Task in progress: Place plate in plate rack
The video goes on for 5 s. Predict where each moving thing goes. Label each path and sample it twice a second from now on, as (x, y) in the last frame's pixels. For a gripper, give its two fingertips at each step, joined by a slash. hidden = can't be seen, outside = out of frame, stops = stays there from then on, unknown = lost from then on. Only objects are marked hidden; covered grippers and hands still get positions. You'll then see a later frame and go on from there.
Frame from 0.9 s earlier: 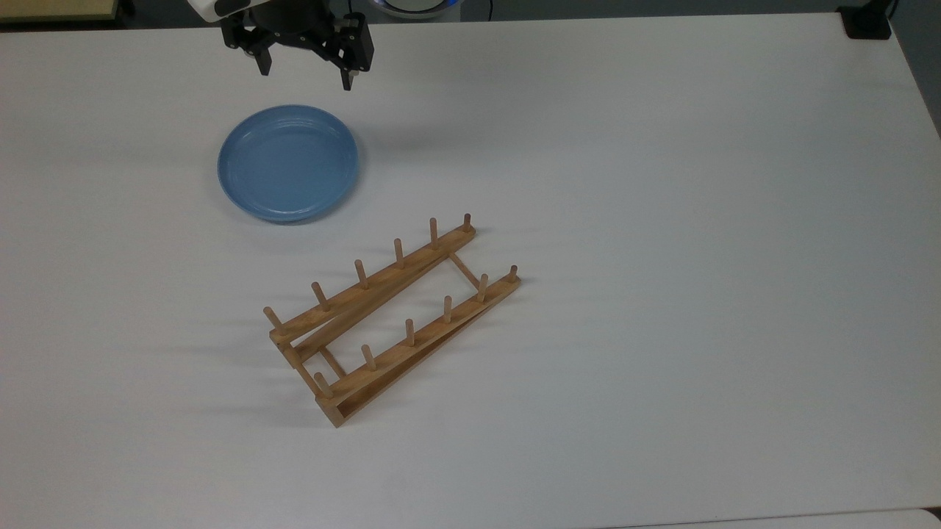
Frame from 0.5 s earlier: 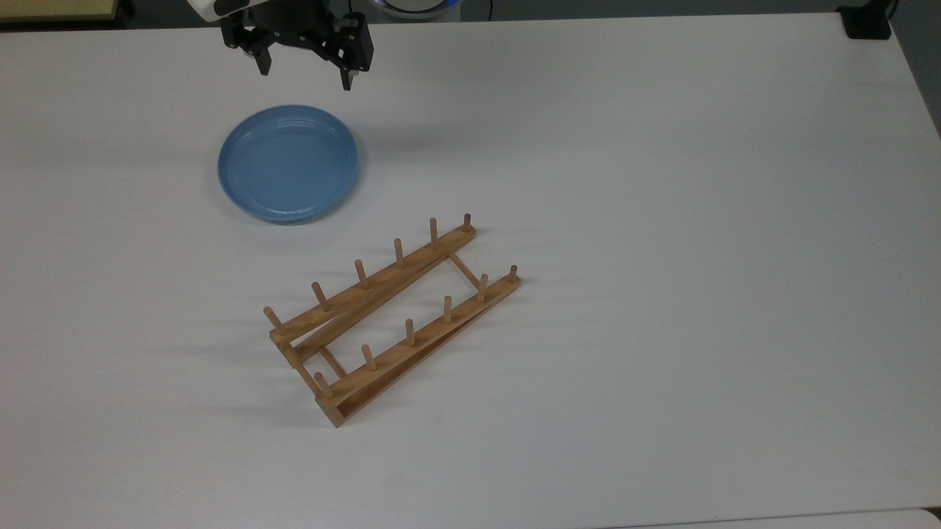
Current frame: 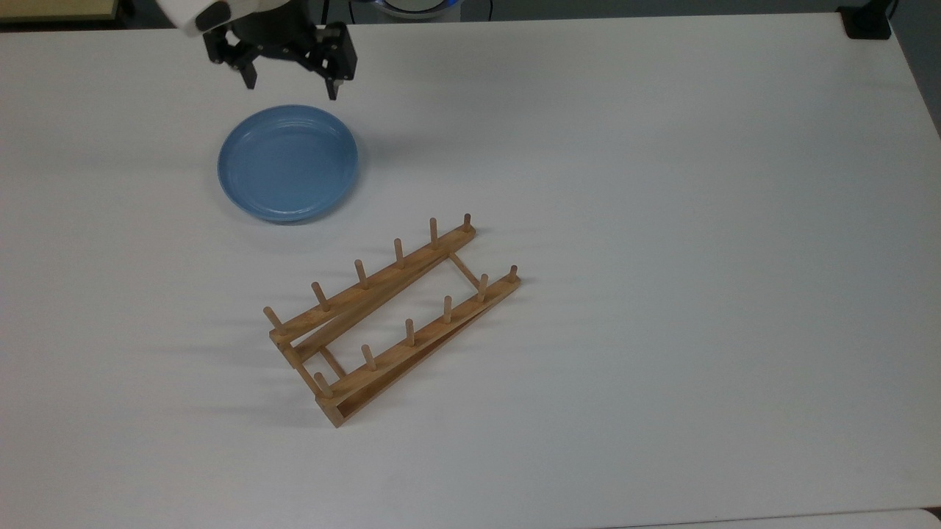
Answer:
blue plate: (288, 163) (288, 163) (288, 163) (290, 165) (291, 170) (227, 174) (134, 208) (193, 245) (250, 288) (297, 323) (319, 336)
gripper: (255, 85)/(330, 95) (196, 142)/(260, 147) (202, 179)/(244, 175) (223, 182)/(238, 180) (225, 182)/(233, 181) (153, 166)/(157, 166) (26, 173)/(33, 174) (86, 193)/(93, 194) (176, 242)/(182, 244) (223, 277)/(229, 279) (255, 294)/(266, 296)

